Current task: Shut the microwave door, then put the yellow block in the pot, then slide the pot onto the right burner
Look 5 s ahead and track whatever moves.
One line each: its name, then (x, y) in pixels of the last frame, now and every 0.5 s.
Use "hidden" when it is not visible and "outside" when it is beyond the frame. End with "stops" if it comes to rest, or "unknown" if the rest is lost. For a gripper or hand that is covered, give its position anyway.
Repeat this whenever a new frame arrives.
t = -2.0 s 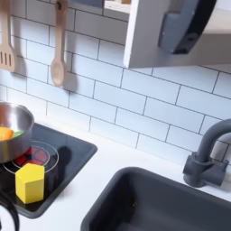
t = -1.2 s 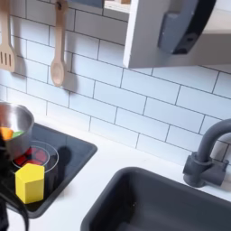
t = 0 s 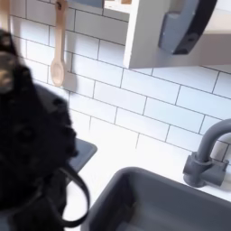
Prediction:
microwave door with dark handle: (162, 31) (162, 31) (162, 31) (162, 31) (163, 30) (168, 23) (171, 19) (174, 16) (175, 14) (176, 12) (177, 10)
gripper: outside outside outside outside (144, 190) (146, 160) (141, 144) (139, 128) (142, 113) (140, 107) (142, 98)

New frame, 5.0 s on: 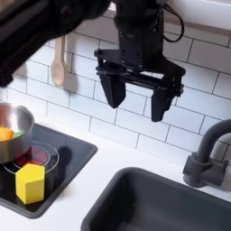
gripper: (142, 98) (143, 88) (142, 85) (129, 94) (83, 103) (45, 125) (34, 143) (20, 151) (18, 149) stops

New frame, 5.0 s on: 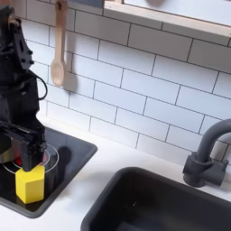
yellow pentagonal block: (30, 183) (30, 183) (30, 183) (30, 183) (30, 184) (31, 184) (31, 185) (30, 186) (26, 167) (17, 143) (7, 118)
gripper: (17, 149) (22, 150) (26, 156) (29, 163) (31, 171) (35, 179) (37, 184) (38, 185) (34, 164) (29, 138) (18, 111)

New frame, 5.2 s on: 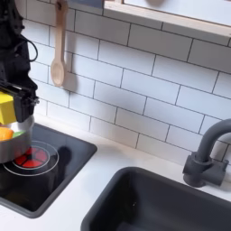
yellow pentagonal block: (4, 108) (0, 116) (0, 129) hidden hidden hidden hidden hidden (19, 154) (33, 159) (38, 162)
steel pot: (5, 133) (5, 133) (5, 133) (5, 133) (5, 133) (5, 133) (10, 137) (22, 146) (34, 155) (47, 161) (51, 164)
orange toy pepper: (5, 136) (7, 136) (8, 133) (8, 131) (8, 131) (8, 131) (14, 135) (30, 143) (46, 152) (59, 159) (65, 162)
gripper: (14, 102) (3, 96) outside outside outside outside (6, 131) (22, 140) (43, 149) (57, 157) (49, 159)

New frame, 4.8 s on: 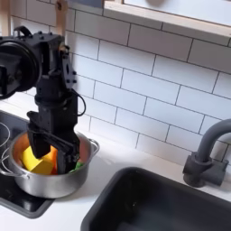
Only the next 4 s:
yellow pentagonal block: (38, 161) (34, 162) (19, 164) (11, 164) (11, 163) (12, 160) hidden hidden (34, 159)
steel pot: (51, 164) (48, 164) (32, 166) (23, 166) (24, 163) (27, 157) (32, 157) (38, 160) (43, 162)
orange toy pepper: (64, 162) (63, 163) (47, 164) (38, 166) (42, 162) (45, 151) (50, 153) (54, 157) (59, 161)
gripper: (56, 159) (29, 156) (6, 146) (6, 152) (16, 160) (15, 167) (15, 166) (22, 147) (21, 131)

